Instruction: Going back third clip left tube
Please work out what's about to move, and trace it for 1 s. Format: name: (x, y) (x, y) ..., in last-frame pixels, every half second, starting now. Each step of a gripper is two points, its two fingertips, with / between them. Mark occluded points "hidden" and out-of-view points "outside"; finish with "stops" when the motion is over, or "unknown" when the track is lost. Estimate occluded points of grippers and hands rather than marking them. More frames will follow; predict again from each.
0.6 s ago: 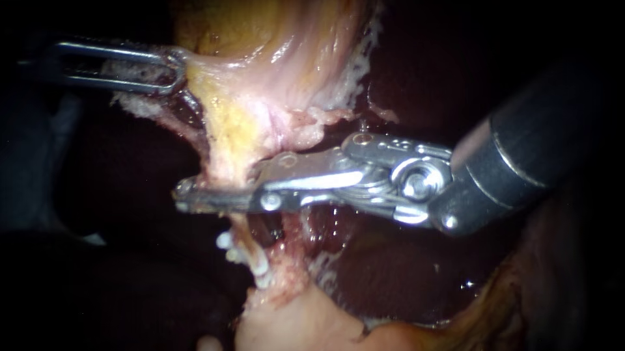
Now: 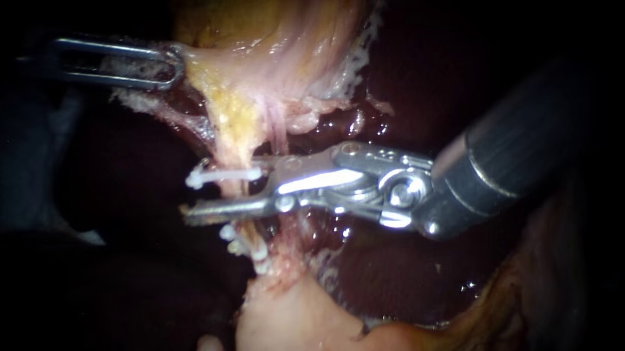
right gripper: (202, 163)/(184, 215) (277, 163)/(271, 228) (349, 165)/(350, 234)

